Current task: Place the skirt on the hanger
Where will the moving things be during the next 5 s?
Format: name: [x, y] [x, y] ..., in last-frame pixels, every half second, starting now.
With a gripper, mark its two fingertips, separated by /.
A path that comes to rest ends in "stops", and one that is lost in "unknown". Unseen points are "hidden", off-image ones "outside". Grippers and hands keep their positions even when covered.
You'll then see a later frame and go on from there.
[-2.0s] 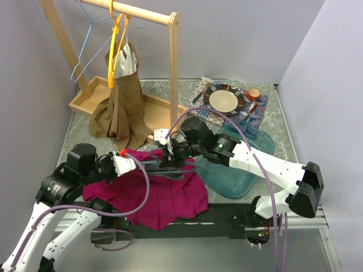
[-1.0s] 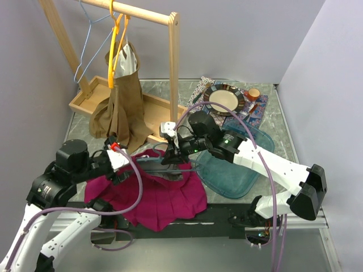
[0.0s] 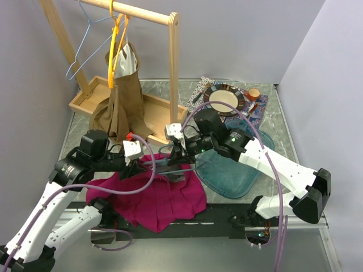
magenta pleated skirt: [151, 191] [152, 190] [154, 190] [155, 189] [155, 188] [156, 185] [156, 183] [156, 181] [159, 178] [160, 178] [156, 185]
blue-grey plastic hanger: [165, 164] [164, 149] [158, 139] [150, 133] [150, 130] [153, 127] [156, 121] [153, 120] [157, 127] [158, 131] [159, 135]
robot's left gripper: [146, 167]/[147, 170] [145, 158]/[146, 161] [141, 155]/[143, 157] [136, 151]/[138, 153] [136, 149]/[138, 150] [141, 144]/[143, 146] [146, 140]/[148, 141] [142, 139]/[144, 140] [143, 147]/[145, 148] [145, 150]/[146, 152] [144, 150]/[146, 152]
robot's right gripper: [167, 164]/[166, 162] [184, 147]/[185, 129] [199, 169]/[200, 151] [178, 168]/[183, 158] [181, 161]/[181, 161] [187, 142]/[187, 142] [186, 158]/[189, 154] [188, 154]/[188, 153] [199, 131]/[199, 131] [202, 130]/[203, 129] [202, 132]/[203, 131]

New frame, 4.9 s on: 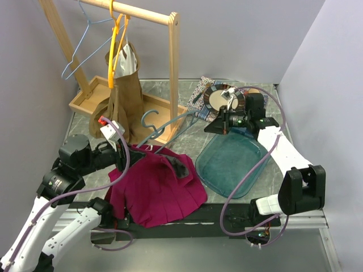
magenta pleated skirt: [157, 185] [155, 186] [154, 185] [154, 184] [154, 183] [159, 177] [161, 172] [162, 170] [162, 170] [162, 172] [155, 181]
blue-grey plastic hanger: [159, 135] [163, 139] [157, 131] [153, 126] [152, 124] [157, 129] [161, 132] [162, 132] [162, 131] [159, 134] [162, 137]
robot's left gripper: [144, 151]/[146, 153] [143, 148]/[145, 150] [142, 145]/[143, 147] [138, 141]/[140, 142] [139, 141]/[141, 142] [140, 146]/[142, 148] [142, 148]/[144, 150] [142, 146]/[143, 149] [140, 145]/[142, 147] [141, 148]/[143, 151] [142, 153]/[144, 155]
robot's right gripper: [203, 130]/[204, 130] [191, 162]/[195, 155] [195, 146]/[201, 141] [186, 161]/[192, 153] [189, 151]/[189, 151] [199, 128]/[199, 128] [204, 121]/[204, 121] [206, 121]/[206, 121] [209, 120]/[209, 120] [207, 127]/[208, 127] [218, 139]/[222, 130]

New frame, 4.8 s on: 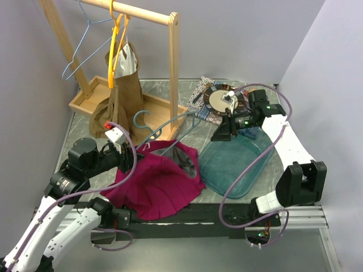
blue-grey plastic hanger: [159, 135] [169, 142] [172, 149] [174, 156] [175, 160] [174, 158] [174, 156] [173, 154] [174, 149] [174, 147] [177, 157]
robot's left gripper: [142, 153]/[144, 155] [148, 152]/[149, 154] [151, 152]/[152, 155] [150, 154]/[153, 159] [144, 141]/[153, 153] [141, 145]/[150, 150] [145, 147]/[146, 147] [153, 141]/[153, 141] [162, 132]/[167, 133] [139, 130]/[154, 147] [156, 145]/[163, 165]
robot's right gripper: [211, 139]/[213, 135] [206, 145]/[205, 121] [184, 150]/[181, 135] [180, 148]/[180, 147] [184, 157]/[184, 155] [182, 152]/[182, 150] [182, 152]/[182, 150] [180, 151]/[180, 150] [181, 143]/[181, 141] [181, 141]/[181, 139] [185, 151]/[184, 149]

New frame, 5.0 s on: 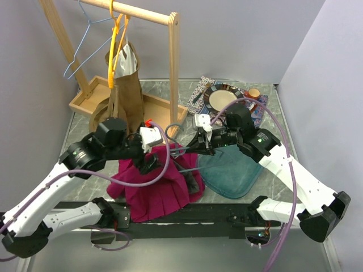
magenta pleated skirt: [156, 181] [153, 182] [150, 182] [147, 182] [147, 181] [151, 178] [156, 174] [158, 172] [158, 171] [157, 170] [157, 169]
blue-grey plastic hanger: [178, 157] [164, 153] [151, 149] [146, 143] [145, 138] [147, 141] [150, 146] [152, 146] [153, 144] stops
robot's left gripper: [156, 145]/[162, 164] [165, 160]/[165, 162] [135, 151]/[136, 153] [133, 146]/[134, 148] [132, 144]/[134, 145] [129, 145]/[130, 147] [130, 149]/[131, 151] [133, 146]/[135, 148] [132, 141]/[133, 143] stops
robot's right gripper: [185, 151]/[184, 149] [185, 156]/[184, 150] [206, 144]/[209, 126] [192, 172]/[194, 163] [185, 170]/[189, 163] [190, 154]/[190, 154] [200, 127]/[200, 127] [204, 126]/[204, 126] [206, 123]/[206, 123] [203, 122]/[203, 122] [192, 119]/[192, 119]

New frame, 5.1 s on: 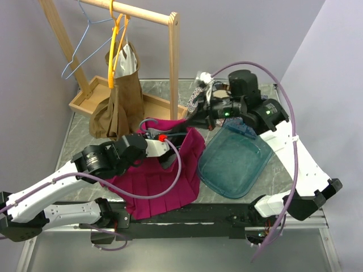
magenta pleated skirt: [157, 168] [159, 170] [160, 166] [161, 170] [160, 173] [165, 175] [169, 176] [178, 173] [181, 172] [183, 173] [187, 174]
blue-grey plastic hanger: [155, 144] [155, 145] [153, 143] [156, 146] [160, 155] [164, 156] [167, 159] [173, 154] [177, 152] [185, 151] [189, 153]
robot's left gripper: [132, 139]/[133, 141] [134, 141]/[135, 143] [129, 134]/[130, 136] [137, 138]/[138, 140] [143, 146]/[144, 147] [149, 149]/[150, 151] [143, 139]/[154, 158] [148, 138]/[162, 155] [161, 138]/[161, 138] [142, 139]/[142, 139] [149, 148]/[157, 171]
robot's right gripper: [184, 124]/[184, 124] [173, 163]/[173, 163] [172, 149]/[172, 149] [177, 177]/[173, 168] [200, 157]/[195, 135] [179, 164]/[175, 151] [182, 155]/[181, 152] [189, 152]/[188, 149] [190, 149]/[190, 146] [196, 146]/[196, 143] [199, 145]/[200, 142]

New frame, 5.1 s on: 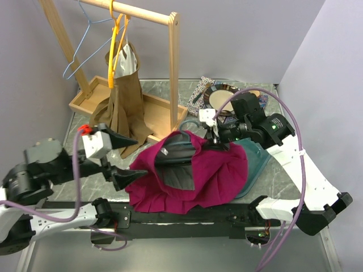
magenta pleated skirt: [188, 174] [190, 178] [188, 180] [178, 176] [153, 152] [138, 124] [139, 118] [148, 89] [160, 74] [150, 83] [145, 84]
blue-grey plastic hanger: [189, 153] [191, 162] [188, 163] [174, 159] [146, 134] [135, 99] [138, 86] [145, 56] [152, 44] [148, 47] [147, 49]
robot's left gripper: [139, 142]/[148, 170] [163, 156]/[167, 181] [170, 170]/[171, 173] [155, 169]/[157, 171] [126, 143]/[128, 144] [122, 113]/[125, 114] [125, 96]/[128, 97] [133, 66]/[136, 67] [146, 55]/[148, 56] [135, 53]/[154, 57] [100, 89]/[123, 98]
robot's right gripper: [200, 148]/[200, 145] [201, 157]/[200, 154] [201, 161]/[200, 158] [199, 158]/[197, 140] [214, 142]/[219, 122] [216, 147]/[219, 132] [216, 151]/[218, 135] [217, 152]/[218, 135] [217, 152]/[218, 135] [218, 151]/[221, 134] [233, 137]/[247, 123]

